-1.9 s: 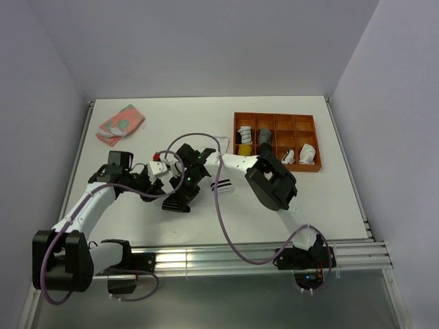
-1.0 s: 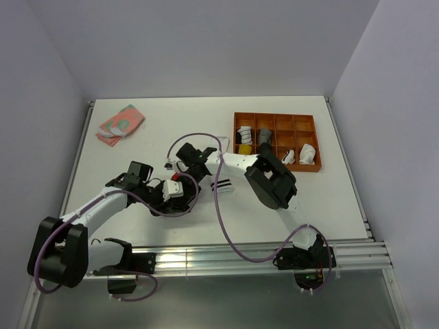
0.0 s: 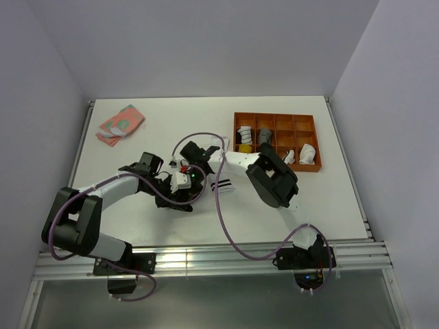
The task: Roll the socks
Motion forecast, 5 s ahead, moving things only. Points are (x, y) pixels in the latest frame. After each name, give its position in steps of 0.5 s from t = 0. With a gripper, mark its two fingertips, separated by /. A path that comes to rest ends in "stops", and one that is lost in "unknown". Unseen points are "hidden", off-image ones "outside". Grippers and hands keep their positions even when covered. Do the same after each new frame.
robot's left gripper: (177, 202)/(178, 206) (179, 205)/(179, 207) (179, 209)/(179, 210) (178, 210)/(178, 212) (179, 211)/(179, 212) (179, 211)/(179, 211) (179, 210)/(179, 211) (179, 210)/(179, 210) (179, 208)/(179, 208) (177, 204)/(179, 204) (177, 185)/(178, 186)
robot's right gripper: (182, 208)/(184, 207) (188, 206)/(196, 203) (198, 198)/(209, 196) (212, 190)/(223, 189) (204, 196)/(215, 191) (183, 209)/(192, 199) (177, 215)/(184, 203) (178, 220)/(184, 207) (178, 217)/(183, 207) (178, 211)/(181, 206) (177, 210)/(179, 205)

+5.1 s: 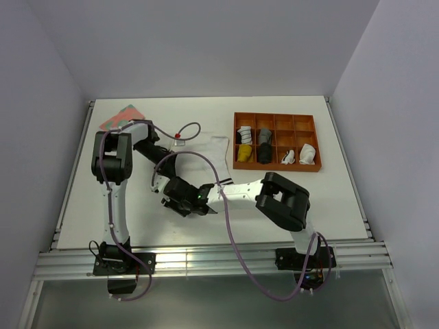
black pinstriped sock: (175, 204) (181, 201) (192, 194) (200, 178) hidden hidden hidden (283, 141) stops
robot's left gripper: (176, 184)/(177, 184) (172, 179)/(173, 179) (162, 165)/(163, 166) (163, 162)/(164, 162) (164, 155)/(164, 156) (164, 155)/(164, 155) (164, 155)/(164, 155) (163, 155)/(164, 155) (163, 155)/(164, 155) (164, 155)/(164, 155) (168, 156)/(169, 156)
robot's right gripper: (177, 209)/(180, 205) (182, 208)/(184, 205) (193, 197)/(196, 195) (220, 154)/(224, 153) (286, 126)/(289, 127) (290, 135)/(294, 135) (286, 138)/(289, 138) (282, 142)/(286, 142) (280, 144)/(283, 145) (278, 145)/(287, 146) (279, 141)/(289, 143)

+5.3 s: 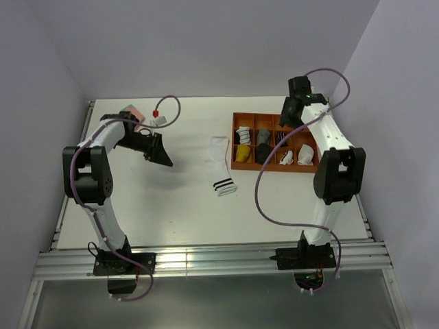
white sock with black bands: (219, 165) (219, 165) (219, 165) (219, 165) (219, 167) (206, 180) (203, 184) stops
robot's left gripper: (172, 164)/(173, 164) (192, 165)/(197, 172) (220, 183)/(225, 194) (224, 184)/(228, 194) (223, 190)/(224, 192) (201, 204)/(201, 206) (194, 206)/(194, 206) (191, 209)/(192, 210) stops
robot's right gripper: (284, 127)/(294, 129) (280, 140)/(291, 143) (284, 141)/(295, 145) (284, 145)/(295, 149) (282, 146)/(291, 149) (259, 156)/(268, 157) (225, 184)/(233, 181) (200, 209)/(207, 202) (189, 210)/(195, 202) (188, 213)/(193, 206) (191, 212)/(194, 209)

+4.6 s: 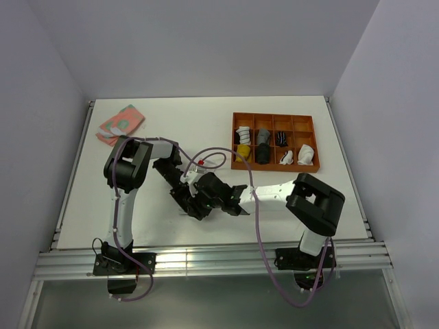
robot's left gripper: (189, 211)/(189, 211) (189, 211)/(189, 211) (190, 202)/(192, 204) (171, 168)/(175, 171) (166, 166)/(173, 176) (183, 185)/(186, 197) (193, 199)/(194, 209) (195, 198)/(196, 208) (199, 197)/(199, 206) (199, 200)/(199, 201) (197, 204)/(197, 205)
robot's right gripper: (188, 214)/(193, 207) (192, 212)/(193, 210) (194, 209)/(194, 209) (197, 207)/(197, 207) (196, 200)/(196, 200) (200, 200)/(200, 200) (200, 200)/(200, 200) (201, 200)/(201, 200) (203, 201)/(203, 201) (204, 201)/(204, 201) (205, 194)/(209, 193)

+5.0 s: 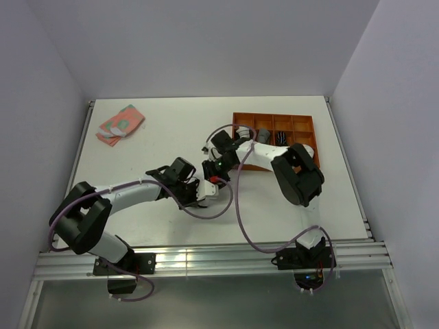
white sock with black bands: (206, 184) (206, 188) (206, 186) (206, 186) (206, 186) (206, 186) (206, 186) (203, 185) (197, 187) (195, 186) (195, 183)
robot's left gripper: (197, 204)/(197, 205) (195, 210)/(195, 211) (197, 205)/(197, 205) (198, 206)/(198, 206) (197, 206)/(197, 206) (194, 207)/(195, 207) (193, 207)/(194, 207) (192, 199)/(194, 198) (181, 175)/(183, 175) (163, 167)/(166, 171) (168, 170)/(174, 183)
robot's right gripper: (205, 194)/(209, 193) (217, 181)/(222, 181) (222, 184)/(227, 183) (201, 208)/(207, 202) (196, 212)/(202, 202) (200, 217)/(204, 205) (200, 210)/(201, 208) (200, 208)/(201, 207) (197, 208)/(197, 208) (196, 203)/(197, 203) (198, 200)/(198, 200)

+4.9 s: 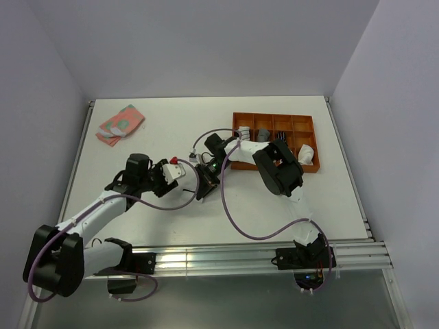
white sock with black bands: (195, 183) (195, 183) (195, 185) (196, 185) (197, 184) (203, 184) (204, 187) (202, 192) (198, 195) stops
robot's left gripper: (168, 173)/(174, 185) (181, 182)/(184, 197) (186, 192)/(186, 208) (189, 193)/(189, 206) (188, 189)/(189, 200) (191, 192)/(191, 196) (191, 196)/(190, 199) (188, 209)/(188, 210) (185, 215)/(185, 216) stops
robot's right gripper: (198, 200)/(198, 200) (198, 200)/(198, 200) (198, 199)/(198, 199) (198, 199)/(199, 199) (199, 199)/(200, 199) (201, 197)/(203, 197) (211, 184)/(216, 184) (221, 184)/(227, 182) (197, 212)/(204, 204) (189, 220)/(195, 209) (194, 219)/(197, 211)

